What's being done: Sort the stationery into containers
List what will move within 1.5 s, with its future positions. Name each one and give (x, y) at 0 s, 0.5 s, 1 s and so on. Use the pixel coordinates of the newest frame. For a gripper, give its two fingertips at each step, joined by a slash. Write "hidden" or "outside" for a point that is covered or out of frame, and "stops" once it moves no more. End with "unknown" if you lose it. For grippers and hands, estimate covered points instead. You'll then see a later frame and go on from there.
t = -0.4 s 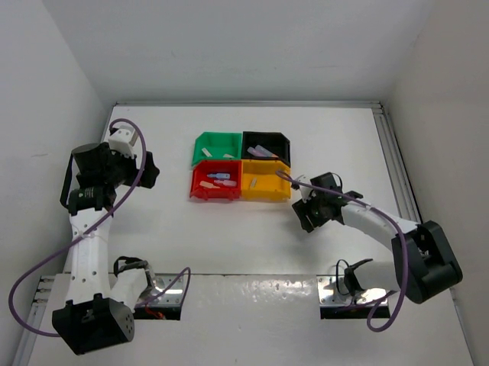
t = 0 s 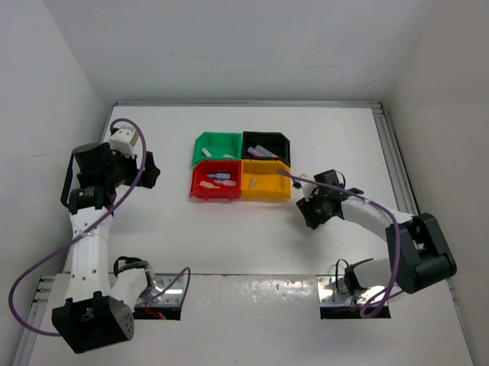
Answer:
robot's right gripper: (307, 224)/(316, 217) (311, 220)/(312, 219) (267, 150)/(268, 149) (252, 175)/(269, 162)

